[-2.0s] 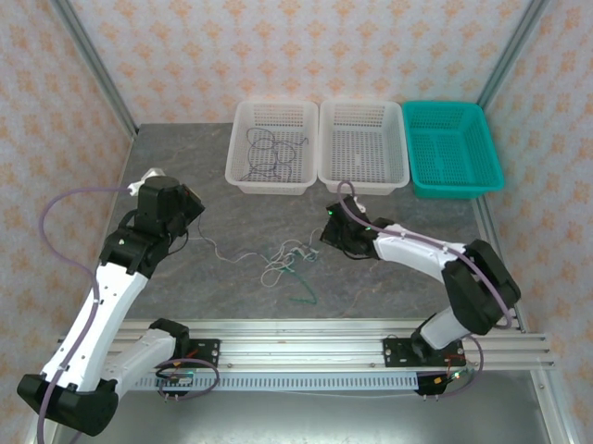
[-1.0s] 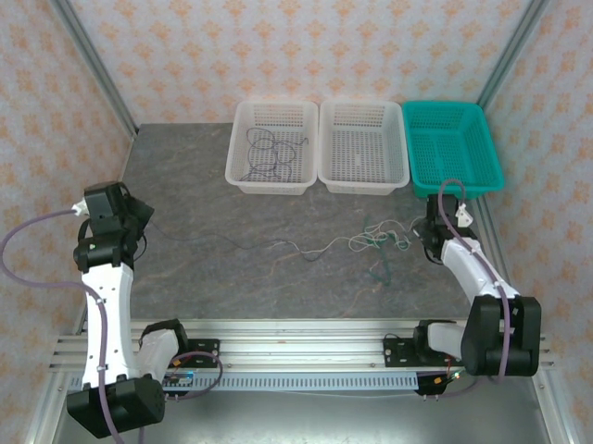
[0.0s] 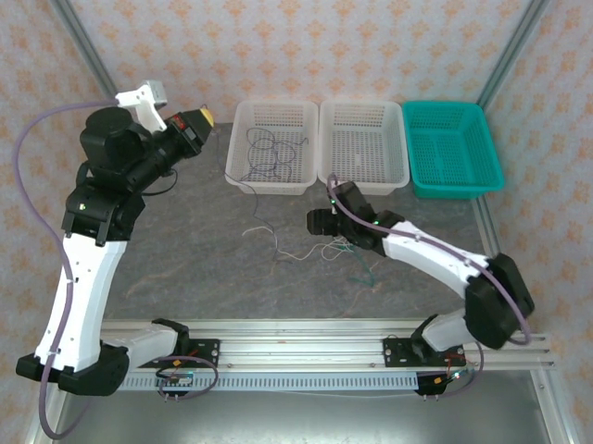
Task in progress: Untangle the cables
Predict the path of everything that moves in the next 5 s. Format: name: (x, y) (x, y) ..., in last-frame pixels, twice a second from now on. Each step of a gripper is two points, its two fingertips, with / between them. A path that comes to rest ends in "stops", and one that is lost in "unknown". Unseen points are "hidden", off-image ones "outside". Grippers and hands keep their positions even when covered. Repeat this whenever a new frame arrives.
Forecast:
dark purple cable: (261, 217) (264, 177) (266, 136) (258, 121) (226, 106) (264, 114) (266, 166) (267, 153) (264, 134) (257, 129) (269, 122)
short white cable: (290, 246) (298, 235) (306, 224) (305, 227) (296, 256) stops
robot's left gripper: (208, 114)/(208, 114) (192, 58)/(192, 58) outside outside outside outside (262, 52)/(262, 52) (253, 19)/(253, 19) (255, 29)/(255, 29) (237, 29)/(237, 29) (250, 58)/(251, 58)
robot's right gripper: (313, 219)/(338, 217) (332, 240)/(353, 241) (337, 237)/(359, 240) (338, 237)/(359, 240) (314, 200)/(344, 202) (313, 198)/(341, 198) (337, 213)/(365, 213) (307, 199)/(332, 193) (264, 181)/(284, 169) (259, 162)/(259, 162) (265, 107)/(265, 106)

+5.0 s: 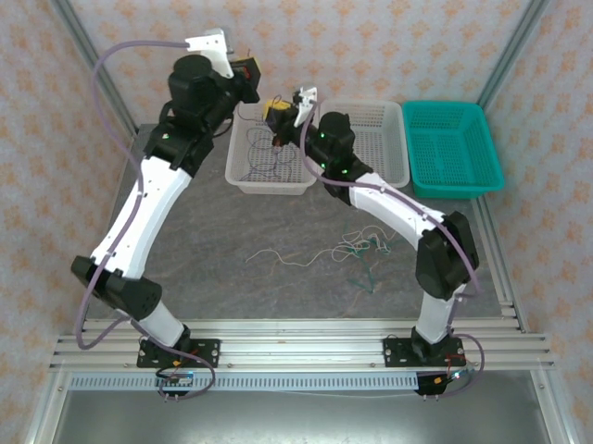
dark purple cable: (269, 122) (271, 155) stops
short white cable: (296, 256) (296, 256) (296, 256) (296, 256) (296, 256) (300, 252) (310, 241) (281, 222) (278, 234) (282, 224) (287, 214)
short white cable: (372, 241) (372, 241) (372, 241) (372, 241) (372, 241) (374, 241) (376, 241) (369, 241) (397, 263) stops
long white cable: (357, 243) (357, 243) (357, 243) (357, 243) (357, 243) (359, 242) (364, 241) (354, 231) (364, 253) stops
green cable: (367, 260) (367, 260) (367, 260) (367, 260) (367, 260) (368, 260) (372, 260) (364, 246) (387, 272) stops
robot's left gripper: (251, 59)/(251, 59) (274, 113)/(279, 112) (254, 88)/(275, 81) (248, 120)/(270, 117) (297, 224)/(316, 235) (308, 252)/(318, 259) (308, 232)/(308, 232) (254, 207)/(254, 207) (253, 217)/(253, 217) (275, 190)/(275, 190) (289, 200)/(289, 200)
robot's right gripper: (265, 106)/(266, 106) (273, 152)/(287, 149) (281, 146)/(305, 139) (342, 179)/(368, 186) (382, 227)/(411, 246) (379, 235)/(400, 250) (399, 249)/(400, 250) (414, 241)/(414, 241) (413, 246)/(425, 262) (365, 199)/(386, 204) (303, 209)/(315, 199)

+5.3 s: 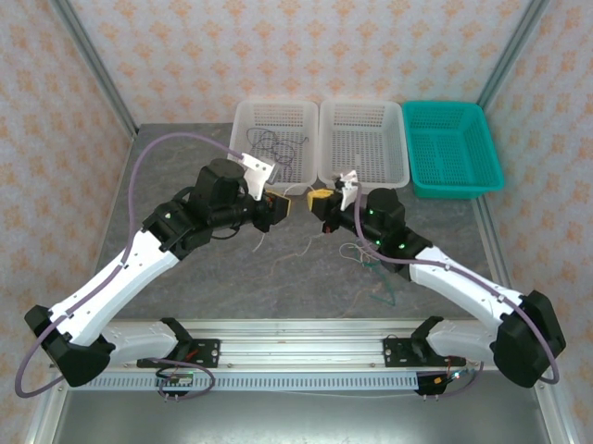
short white cable: (289, 208) (346, 127) (368, 114) (366, 142) stops
short white cable: (397, 263) (397, 263) (397, 263) (397, 263) (397, 263) (397, 263) (397, 263) (384, 254) (357, 239) (342, 235) (340, 236)
long white cable: (364, 253) (364, 253) (364, 253) (364, 253) (364, 253) (364, 253) (365, 254) (361, 249) (340, 241) (327, 240) (325, 241)
green cable: (387, 272) (387, 272) (387, 272) (387, 272) (387, 272) (387, 272) (387, 273) (383, 260) (365, 242) (352, 237) (350, 238)
robot's left gripper: (284, 199)/(290, 202) (258, 190)/(276, 202) (252, 201)/(270, 216) (261, 206)/(281, 217) (303, 239)/(323, 246) (325, 243)/(345, 253) (326, 240)/(345, 250) (323, 235)/(343, 245) (318, 212)/(335, 210) (335, 200)/(344, 195) (349, 197)/(349, 197)
robot's right gripper: (309, 195)/(310, 195) (366, 105)/(366, 105) (358, 114)/(366, 117) (361, 143)/(385, 152) (376, 235)/(395, 250) (416, 244)/(435, 264) (423, 252)/(430, 260) (423, 237)/(423, 237) (385, 181)/(385, 181) (367, 181)/(368, 181) (364, 181)/(365, 181)

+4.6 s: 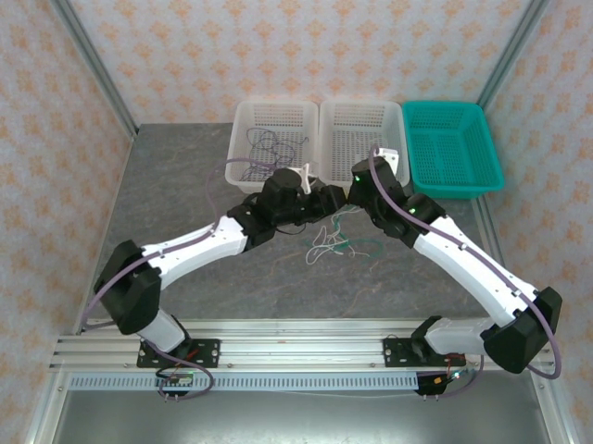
short white cable: (341, 236) (340, 236) (353, 198) (352, 218) (329, 249) (322, 261) (325, 249) (307, 244) (289, 238) (283, 214) (281, 204)
long white cable: (326, 241) (325, 241) (317, 195) (263, 206) (269, 235) (273, 250) (267, 245) (256, 237) (245, 229) (229, 219) (222, 215)
green cable: (351, 238) (350, 238) (337, 205) (303, 216) (296, 249) (290, 265) (285, 255) (279, 241) (273, 228) (246, 218) (235, 214)
robot's left gripper: (339, 202)/(348, 196) (349, 198)/(349, 197) (284, 193)/(284, 193) (204, 192)/(204, 192) (235, 225)/(235, 225) (235, 234)/(235, 234) (236, 231)/(236, 231) (234, 231)/(234, 231) (202, 231)/(202, 231) (192, 234)/(192, 234) (204, 222)/(223, 217)
robot's right gripper: (366, 181)/(367, 181) (366, 181)/(366, 181) (415, 200)/(415, 201) (449, 227)/(449, 228) (395, 229)/(406, 241) (315, 240)/(331, 238) (280, 267)/(289, 262) (280, 267)/(283, 265) (322, 227)/(322, 227) (366, 232)/(367, 232) (343, 225)/(351, 231)

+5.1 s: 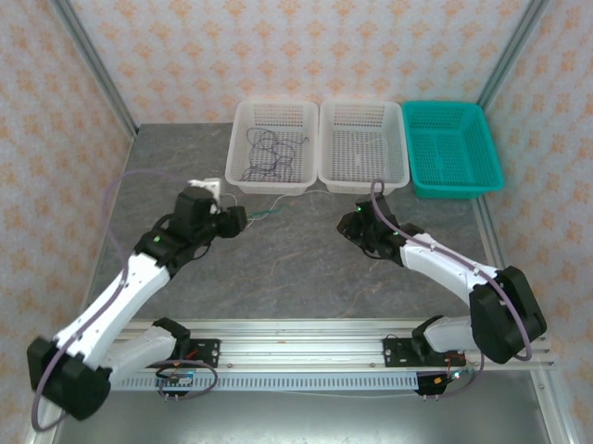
short white cable: (281, 204) (281, 204) (281, 204) (282, 204) (283, 204) (283, 204) (283, 204) (296, 200) (283, 216) (281, 228) (283, 232)
long white cable: (222, 215) (222, 215) (222, 215) (216, 223) (210, 227) (208, 228) (204, 228) (217, 229) (226, 255) (237, 274) (245, 281)
green cable: (235, 214) (235, 214) (235, 214) (234, 216) (231, 219) (230, 220) (230, 220) (241, 220) (248, 242) (258, 263) (264, 272)
robot's left gripper: (221, 213)/(241, 212) (239, 212)/(262, 220) (243, 207)/(260, 215) (247, 212)/(257, 217) (220, 209)/(248, 211) (197, 223)/(224, 209) (201, 198)/(221, 187) (208, 204)/(208, 204) (205, 221)/(206, 221) (226, 260)/(226, 260) (235, 262)/(235, 262)
robot's right gripper: (343, 225)/(352, 231) (345, 222)/(355, 229) (345, 221)/(355, 228) (346, 220)/(357, 227) (347, 221)/(357, 228) (348, 222)/(358, 229) (348, 223)/(358, 231) (349, 223)/(360, 231) (323, 217)/(335, 232) (275, 237)/(285, 253) (277, 242)/(284, 251)

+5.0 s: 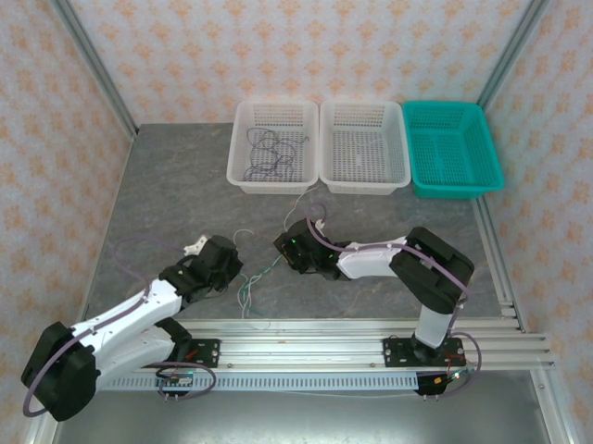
short white cable: (283, 232) (312, 222) (320, 220) (318, 221) (317, 222) (311, 218) (295, 204) (253, 227) (258, 176) (352, 135) (364, 139)
long white cable: (245, 281) (276, 267) (313, 277) (309, 278) (305, 280) (300, 283) (292, 287) (306, 291) stops
green cable: (264, 272) (301, 235) (314, 231) (314, 231) (313, 231) (309, 233) (315, 248) (326, 260) stops
robot's left gripper: (235, 262)/(235, 262) (226, 222)/(243, 212) (260, 219)/(278, 198) (283, 210)/(284, 182) (237, 191)/(265, 200) (269, 200)/(284, 212) (254, 187)/(255, 187) (242, 193)/(242, 193) (251, 154)/(251, 154) (326, 95)/(326, 95) (349, 101)/(371, 105)
robot's right gripper: (278, 242)/(284, 251) (314, 210)/(314, 210) (319, 212)/(319, 212) (314, 222)/(314, 221) (321, 212)/(321, 211) (309, 213)/(309, 213) (319, 219)/(321, 218) (330, 233)/(355, 229) (339, 234)/(361, 241) (374, 228)/(393, 243) (376, 232)/(394, 247)

